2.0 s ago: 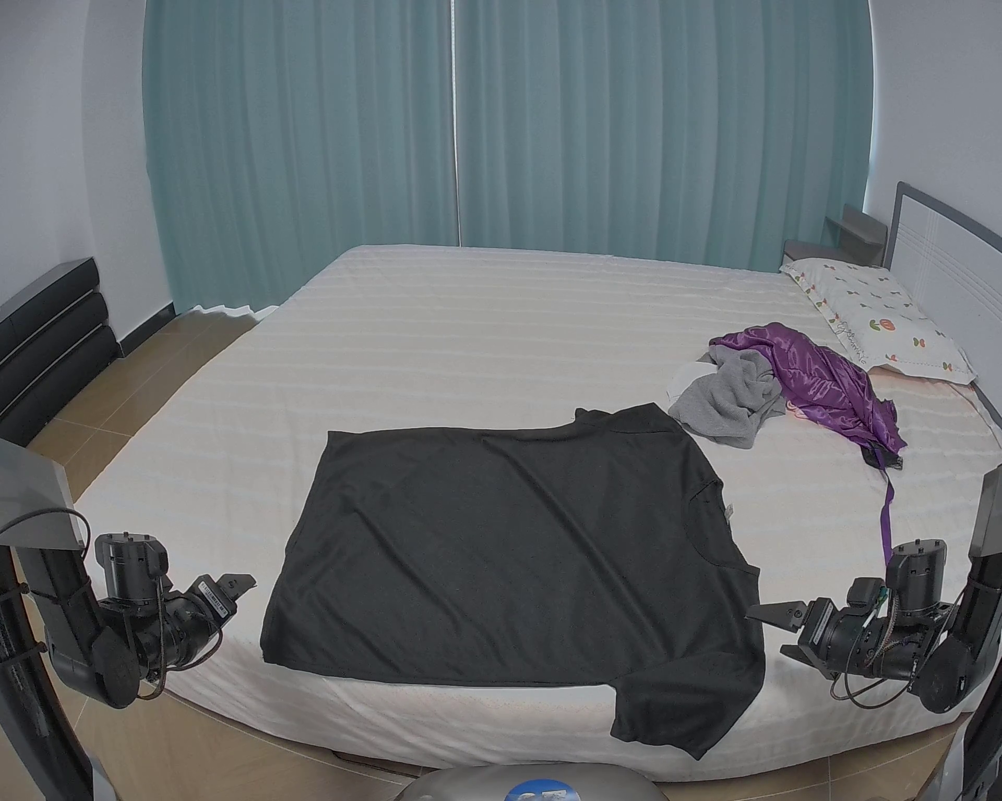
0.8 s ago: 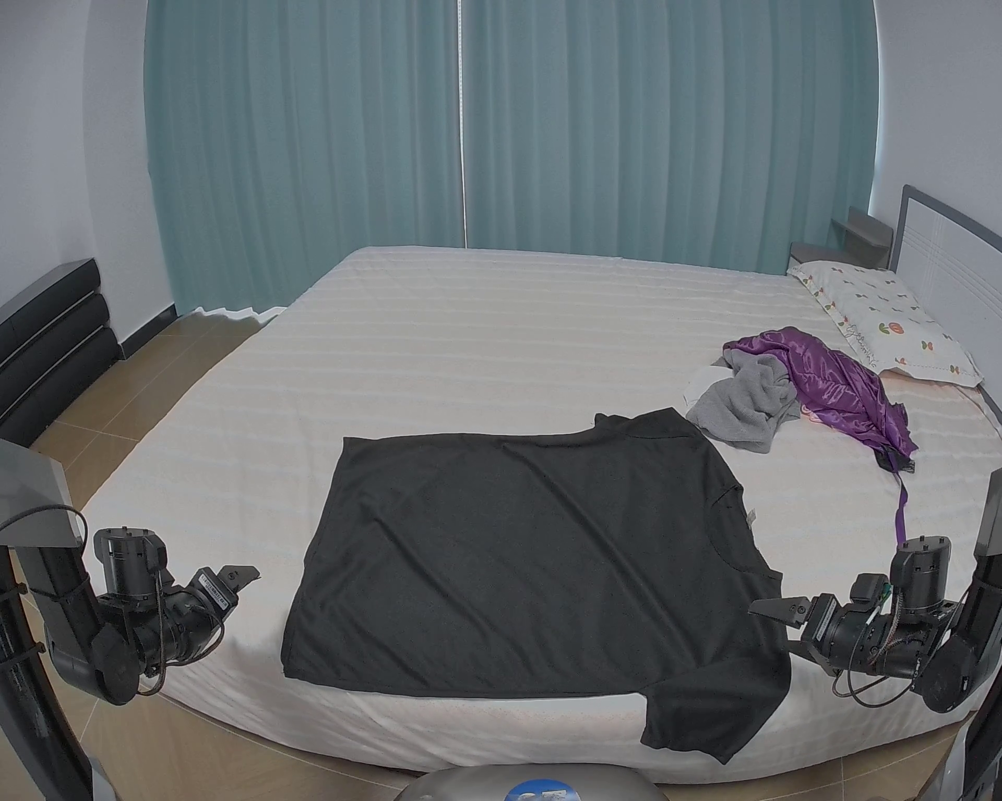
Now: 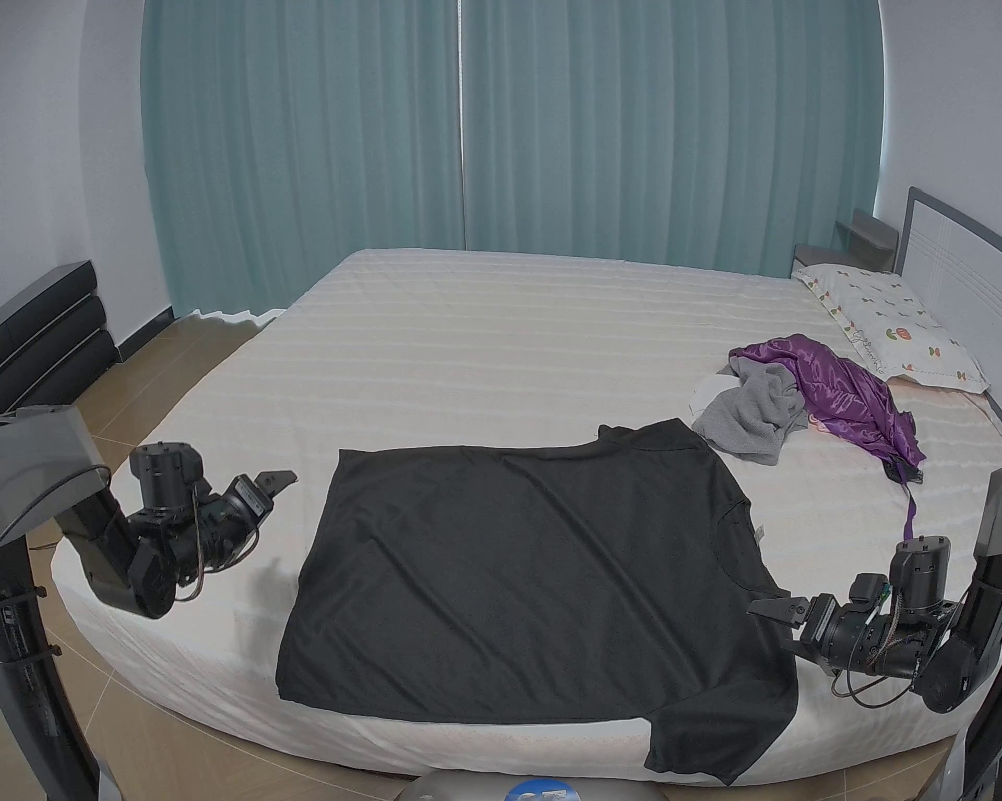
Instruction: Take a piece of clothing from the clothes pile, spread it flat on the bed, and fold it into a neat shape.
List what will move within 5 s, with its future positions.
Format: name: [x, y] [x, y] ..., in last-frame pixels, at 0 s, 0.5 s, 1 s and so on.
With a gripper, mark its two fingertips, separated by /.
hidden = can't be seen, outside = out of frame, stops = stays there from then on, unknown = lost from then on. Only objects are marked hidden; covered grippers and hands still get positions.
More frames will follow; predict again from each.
robot's left gripper: [254, 524]/[291, 476] [305, 445]/[340, 402] [333, 456]/[369, 418] [328, 464]/[363, 426] [345, 450]/[347, 448] [336, 432]/[338, 429] [332, 419]/[334, 417] [322, 435]/[349, 404] [305, 468]/[336, 426] [282, 517]/[315, 465] [280, 630]/[313, 575]
robot's right gripper: [752, 608]/[785, 644] [749, 611]/[781, 645] [746, 612]/[778, 648] [741, 616]/[774, 651] [740, 616]/[774, 651] [740, 617]/[774, 652] [740, 618]/[773, 652] [736, 619]/[770, 654] [737, 618]/[771, 653] [738, 616]/[771, 652] [736, 623]/[770, 660]

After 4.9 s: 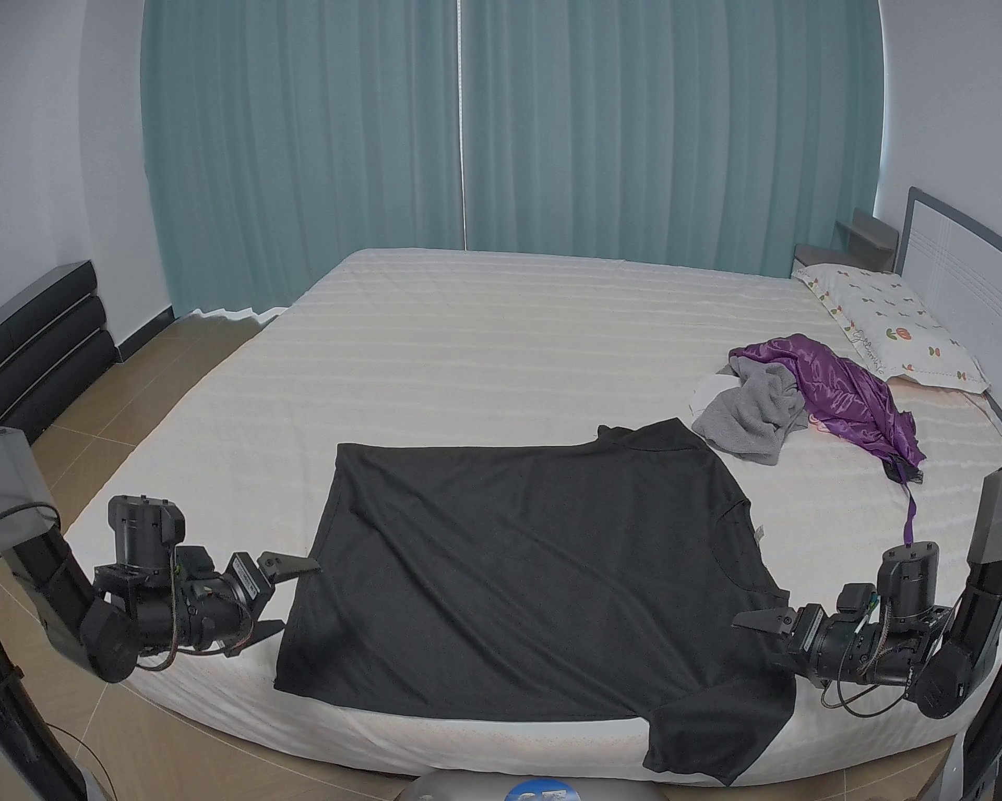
robot's left gripper: [281, 619]/[314, 565] [279, 640]/[312, 587] [275, 657]/[317, 617] [271, 680]/[323, 655] [272, 688]/[325, 666] [273, 685]/[325, 665] [288, 679]/[291, 678] [279, 659]/[282, 658] stops
robot's right gripper: [737, 621]/[770, 657] [733, 628]/[767, 664] [732, 629]/[766, 664] [730, 630]/[765, 665] [730, 630]/[765, 665] [729, 630]/[764, 665] [731, 627]/[766, 662] [744, 624]/[783, 656] [750, 641]/[795, 668] [775, 658]/[777, 659] [778, 620]/[781, 621]

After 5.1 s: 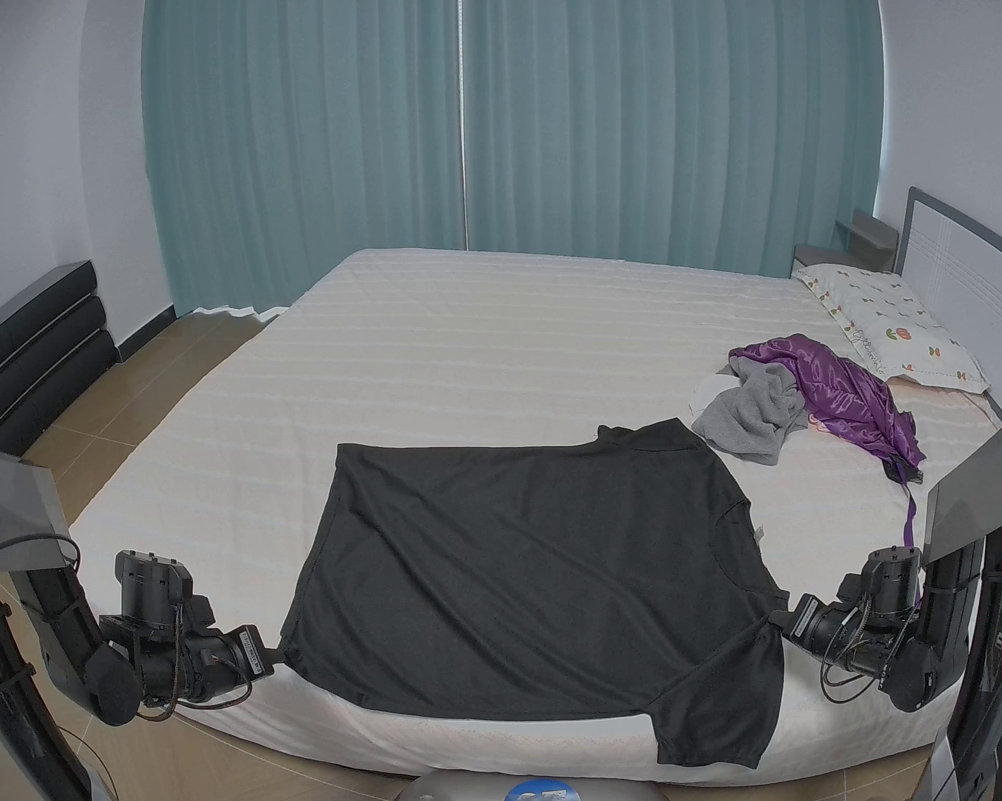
black T-shirt: [551, 584] [551, 584] [551, 584] [551, 584] [551, 584] [551, 585] [553, 584] [554, 561] stops
robot's left gripper: [279, 655]/[282, 654] [277, 653]/[280, 651] [276, 652]/[279, 650] [276, 651]/[279, 650] [276, 651]/[279, 650] [275, 658]/[278, 657] [274, 661]/[277, 659] [269, 657]/[272, 655] [256, 640]/[259, 638] [246, 643]/[249, 642] [236, 636]/[239, 635]
robot's right gripper: [774, 617]/[776, 618] [754, 612]/[791, 636] [745, 669]/[784, 679] [731, 681]/[772, 688] [750, 687]/[764, 689] [768, 700]/[771, 700] [782, 693]/[784, 693] [789, 689]/[791, 689] [794, 678]/[796, 679] [798, 682]/[800, 683] [786, 696]/[788, 696]

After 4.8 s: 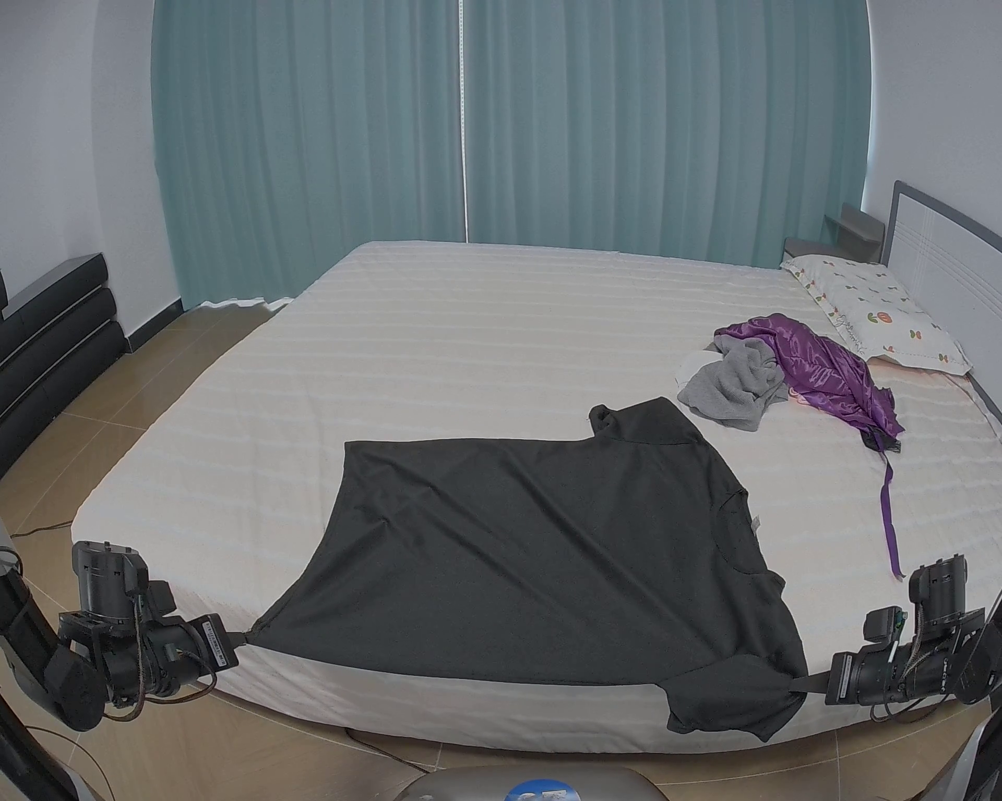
robot's left gripper: [237, 637]/[241, 636] [239, 633]/[243, 631] [281, 641]/[284, 640] [293, 638]/[348, 621] [307, 621]/[362, 605] [323, 603]/[339, 598] [317, 556]/[320, 554] [318, 519]/[321, 518] [298, 554]/[343, 524] [294, 586]/[340, 562] [311, 587]/[359, 573]
robot's right gripper: [793, 686]/[795, 686] [789, 677]/[792, 678] [787, 657]/[790, 658] [785, 630]/[787, 631] [778, 613]/[779, 615] [777, 614]/[779, 615] [779, 599]/[781, 600] [777, 600]/[779, 601] [772, 607]/[774, 609] stops

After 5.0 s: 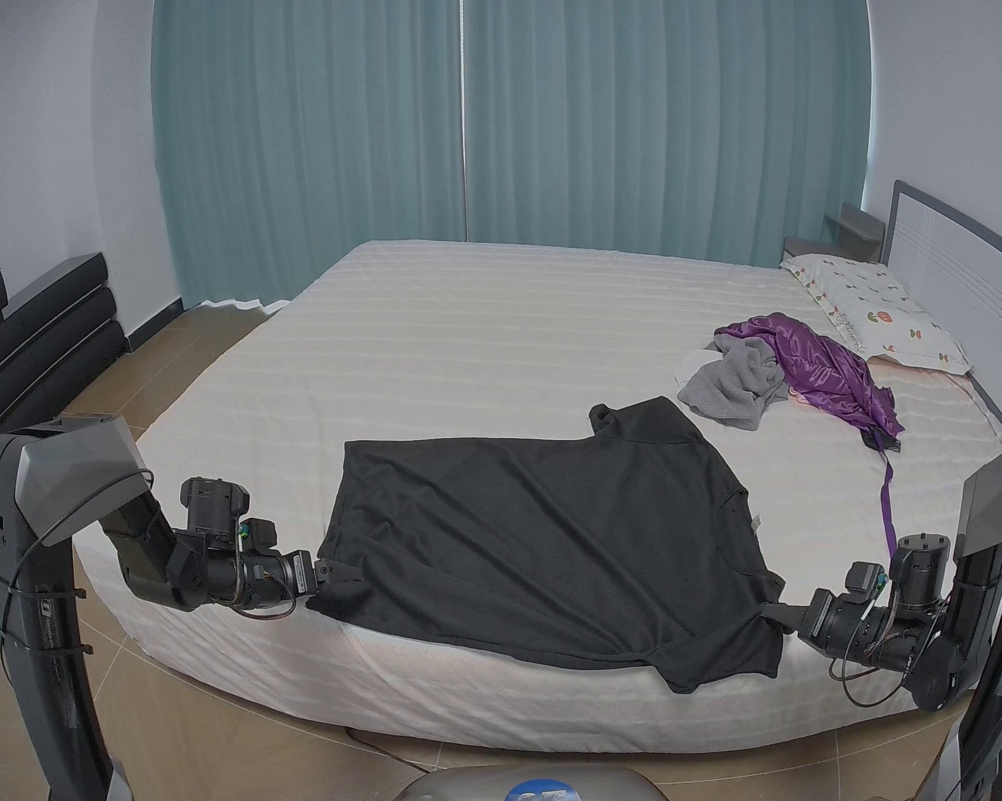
black T-shirt: [556, 544] [553, 545] [550, 551] [549, 558] [551, 550] [554, 528] stops
robot's left gripper: [311, 587]/[359, 573] [326, 593]/[330, 592] [296, 617]/[299, 616] [281, 636]/[284, 636] [285, 622]/[289, 621] [294, 533]/[297, 530] [288, 552]/[291, 549] [272, 597]/[276, 595] [283, 541]/[286, 538] [310, 516]/[312, 513] [333, 518]/[341, 510]
robot's right gripper: [766, 610]/[768, 612] [766, 611]/[768, 612] [767, 626]/[769, 628] [782, 648]/[785, 649] [789, 637]/[791, 638] [776, 564]/[778, 566] [783, 546]/[784, 547] [803, 567]/[805, 568] [795, 543]/[796, 544] [769, 529]/[771, 531] [744, 535]/[754, 544]

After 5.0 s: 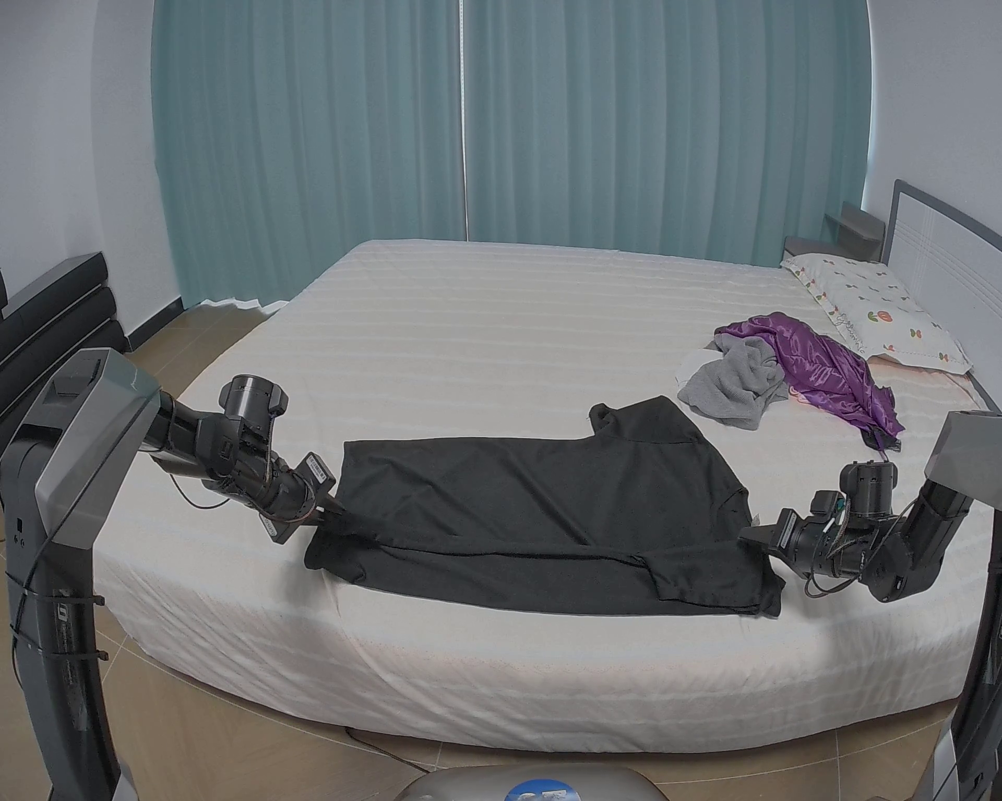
black T-shirt: [554, 521] [554, 521] [554, 527] [555, 545] [552, 561] [537, 564] stops
robot's left gripper: [333, 518]/[341, 510] [304, 543]/[348, 492] [279, 585]/[324, 527] [286, 598]/[330, 539] [295, 595]/[337, 533] [294, 590]/[333, 527] [302, 586]/[347, 531] [317, 549]/[362, 498] [305, 521]/[342, 465] [286, 562]/[334, 516] [311, 551]/[319, 543]
robot's right gripper: [744, 535]/[754, 544] [744, 511]/[773, 550] [767, 523]/[787, 572] [764, 548]/[785, 596] [763, 553]/[784, 601] [761, 558]/[782, 606] [753, 564]/[776, 611] [752, 562]/[774, 608] [751, 567]/[773, 612] stops

